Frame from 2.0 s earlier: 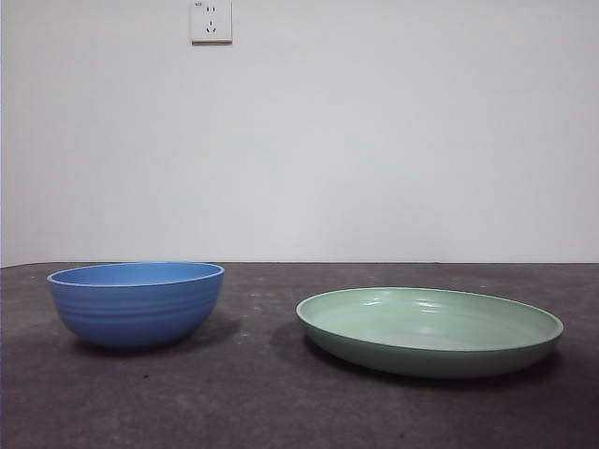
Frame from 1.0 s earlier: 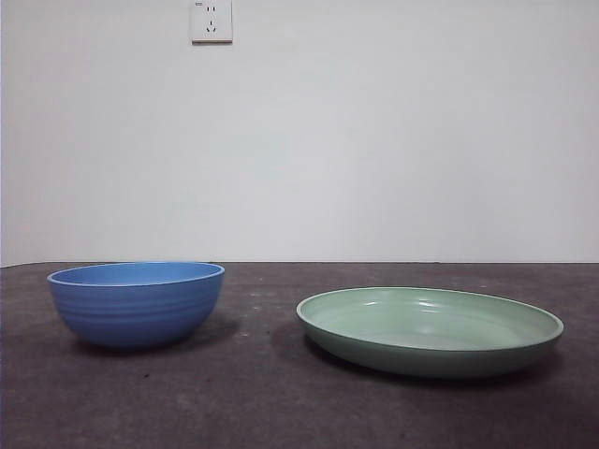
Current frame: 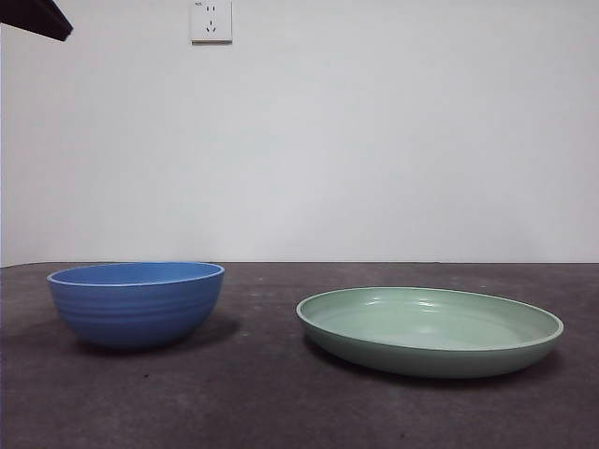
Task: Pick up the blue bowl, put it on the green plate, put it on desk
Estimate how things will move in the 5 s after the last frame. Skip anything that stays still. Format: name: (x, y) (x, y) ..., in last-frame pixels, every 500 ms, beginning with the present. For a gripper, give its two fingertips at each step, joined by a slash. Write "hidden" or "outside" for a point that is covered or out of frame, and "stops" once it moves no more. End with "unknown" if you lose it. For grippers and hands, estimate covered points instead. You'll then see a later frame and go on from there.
blue bowl: (136, 305) (136, 305) (136, 305) (136, 305) (136, 305) (136, 305) (136, 303) (139, 261) (235, 155) (357, 189) (426, 292)
left gripper: (66, 38)/(72, 29) (63, 57)/(99, 5) (49, 77)/(107, 0) (14, 156)/(98, 72) (5, 279)/(102, 223) (35, 318)/(107, 277) (66, 304)/(87, 288) (69, 277)/(80, 267) (168, 167)/(178, 160) (285, 200)/(295, 192) (348, 276)/(360, 272)
right gripper: outside (513, 2)/(517, 8) (532, 40)/(535, 46) (539, 49)/(544, 56) (540, 51)/(545, 58) (540, 51)/(545, 58) (542, 52)/(547, 59) (591, 77)/(596, 83) outside outside outside

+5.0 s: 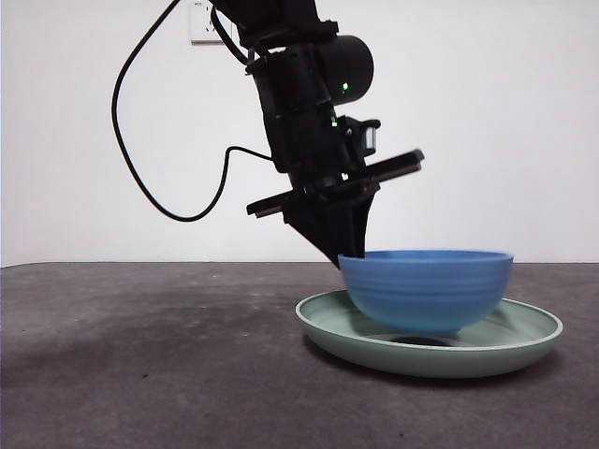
blue bowl: (426, 292) (425, 301) (425, 301) (425, 301) (425, 301) (425, 301) (425, 301) (425, 301) (425, 301) (407, 290) (313, 251)
green plate: (430, 332) (430, 332) (430, 332) (430, 332) (430, 332) (430, 332) (430, 332) (430, 332) (430, 332) (414, 323) (315, 283)
left gripper: (348, 276)/(358, 272) (335, 282)/(385, 270) (304, 164)/(386, 136) outside outside outside outside outside outside outside outside
right gripper: outside outside outside outside outside (581, 87)/(597, 97) (553, 242)/(597, 256) (525, 305)/(591, 320) (519, 327)/(550, 330) (503, 311)/(519, 310) (410, 266)/(424, 264)

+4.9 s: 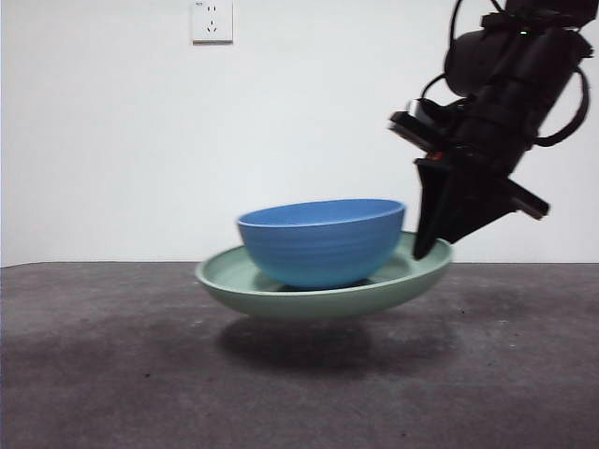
blue bowl: (321, 243) (258, 301) stops
green plate: (324, 275) (256, 335) stops
right gripper: (417, 258)/(431, 256) (361, 320)/(375, 319) (372, 237)/(420, 250) (383, 139)/(471, 168) outside outside outside outside outside outside outside

